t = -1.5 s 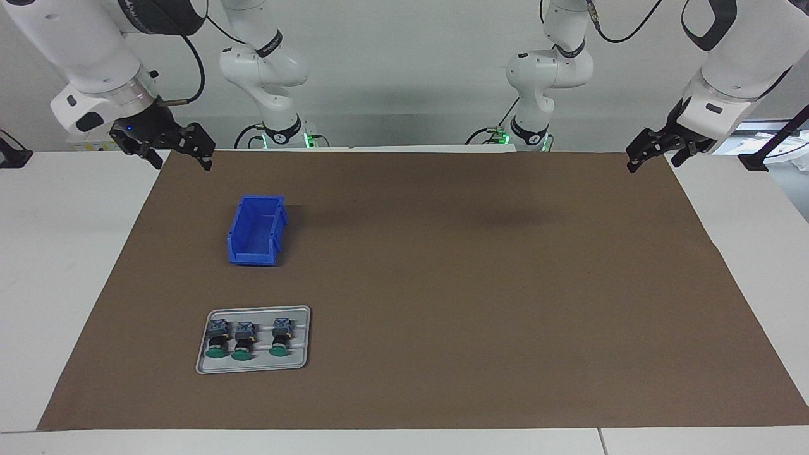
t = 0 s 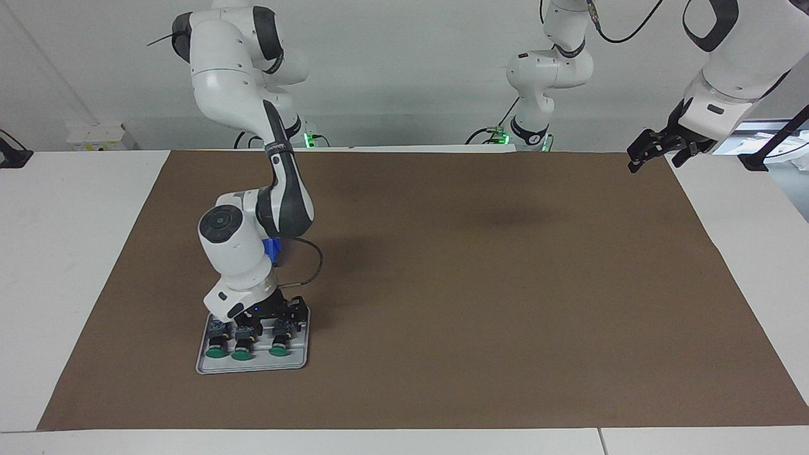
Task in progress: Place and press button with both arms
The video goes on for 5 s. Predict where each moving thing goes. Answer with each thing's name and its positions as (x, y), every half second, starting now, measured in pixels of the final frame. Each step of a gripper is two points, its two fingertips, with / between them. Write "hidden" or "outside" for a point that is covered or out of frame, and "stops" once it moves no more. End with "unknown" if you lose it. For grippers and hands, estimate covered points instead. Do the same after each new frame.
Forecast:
green-capped push button: (281, 336) (281, 336) (289, 320) (318, 275) (385, 250) (419, 246) (436, 250) stops
robot's right gripper: (261, 331)/(296, 327) (264, 334)/(295, 330) (268, 324)/(285, 322) (315, 263)/(332, 266) (387, 237)/(399, 247) (430, 239)/(434, 251) (439, 245)/(441, 257) (438, 236)/(441, 264) (338, 222)/(349, 254) (201, 185)/(226, 210) (156, 162)/(197, 172)

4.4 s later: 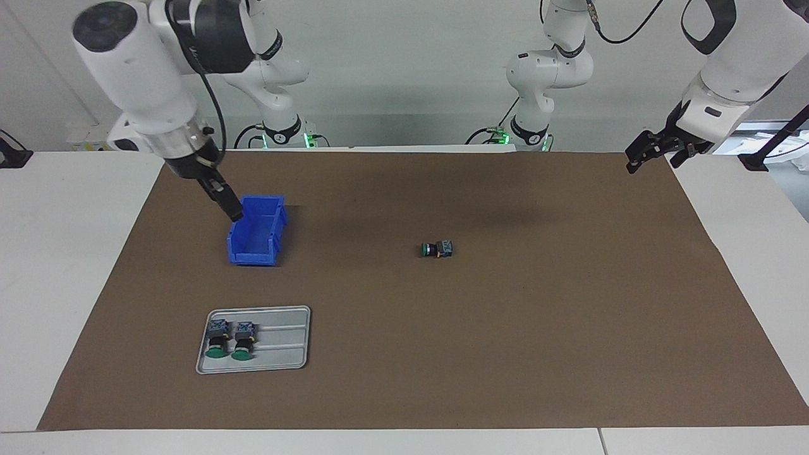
robot's left gripper: (634, 169)/(675, 163) (626, 170)/(667, 163) (582, 185)/(614, 167) (540, 206)/(559, 179) (487, 234)/(493, 203) (458, 253)/(456, 222) (435, 257)/(431, 227) (432, 259)/(428, 231) (430, 256)/(428, 239) stops
robot's right gripper: (212, 190)/(236, 216) (156, 162)/(196, 173) (163, 171)/(206, 175) stops

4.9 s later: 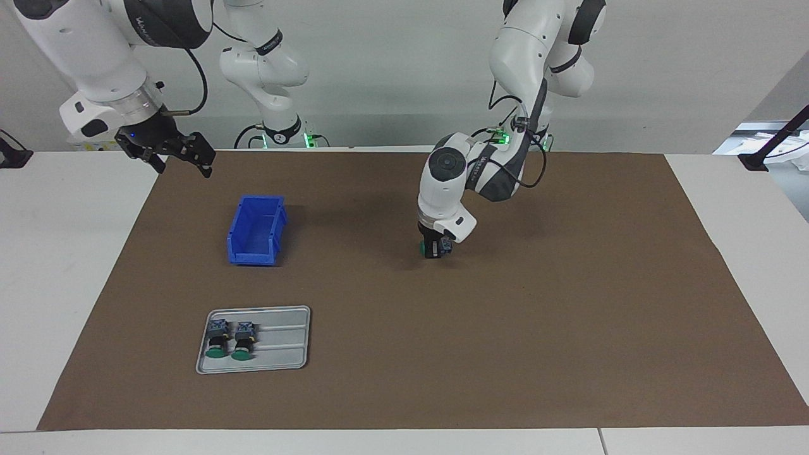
green-capped push button: (436, 246) (445, 243) (444, 247) (447, 245) (449, 243) (449, 241) (448, 240) (450, 239) (450, 237) (447, 236) (443, 236)
robot's left gripper: (431, 255)/(429, 245) (441, 250)/(440, 240) (438, 255)/(437, 244) (437, 251)/(437, 241) (443, 247)/(443, 237) (444, 245)/(443, 235) (442, 243)/(440, 234) (448, 242)/(446, 233) (446, 241)/(443, 232) stops

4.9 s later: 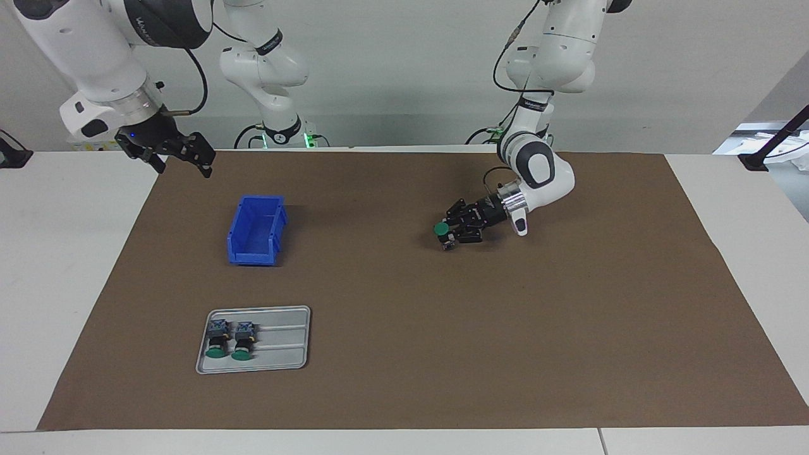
robot's left gripper: (441, 240)/(438, 231) (439, 239)/(436, 230) (438, 238)/(435, 230) (439, 239)/(435, 230) (442, 242)/(438, 230) (449, 245)/(441, 227) (454, 245)/(442, 222) (450, 238)/(439, 217) (458, 235)/(445, 216) (457, 230)/(445, 212) (455, 228)/(447, 211)

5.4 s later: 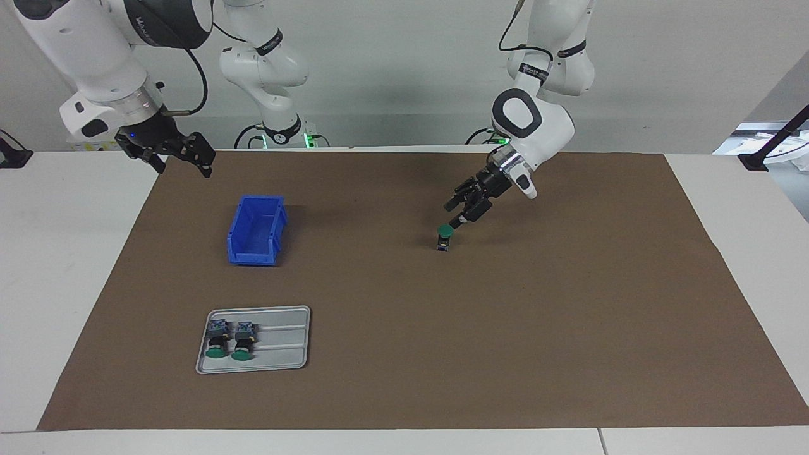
robot's left gripper: (454, 227)/(448, 211) (461, 226)/(462, 207) (467, 221)/(480, 207) (462, 215)/(487, 206) (451, 213)/(471, 208) (451, 222)/(452, 222) (448, 226)/(449, 226) (448, 228)/(449, 228) (448, 231)/(449, 231) (447, 231)/(448, 230) (450, 229)/(456, 228)

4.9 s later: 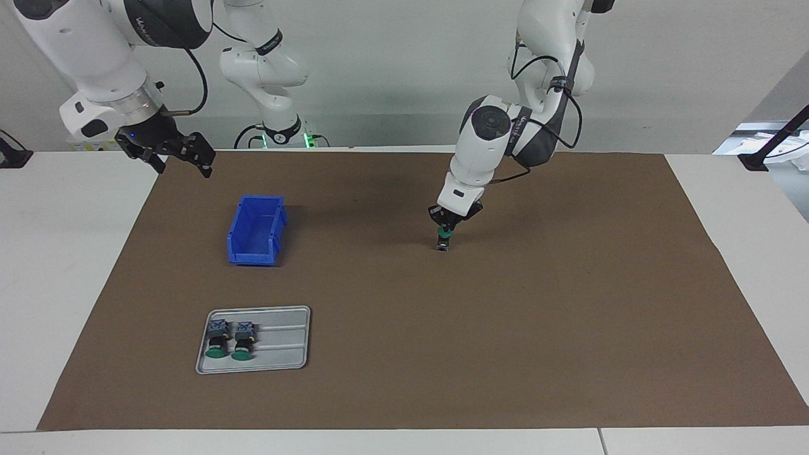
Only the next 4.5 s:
green-capped push button: (444, 238) (444, 238) (444, 238) (444, 238) (444, 238) (444, 238) (444, 238) (442, 237) (434, 237) (355, 216)
robot's left gripper: (447, 229)/(450, 228) (472, 234)/(495, 227) (537, 230)/(569, 220) (597, 209)/(633, 202) (621, 186)/(659, 180) (618, 181)/(657, 175) (626, 179)/(666, 172) (629, 179)/(670, 172) (630, 174)/(671, 167) (637, 167)/(679, 159)
robot's right gripper: (163, 169)/(207, 173) (163, 169)/(207, 173) (166, 165)/(209, 169) (249, 169)/(293, 169) (394, 198)/(433, 202) (436, 221)/(471, 223) (431, 231)/(464, 233) (431, 240)/(456, 241) (434, 238)/(446, 239) (347, 227)/(362, 227)

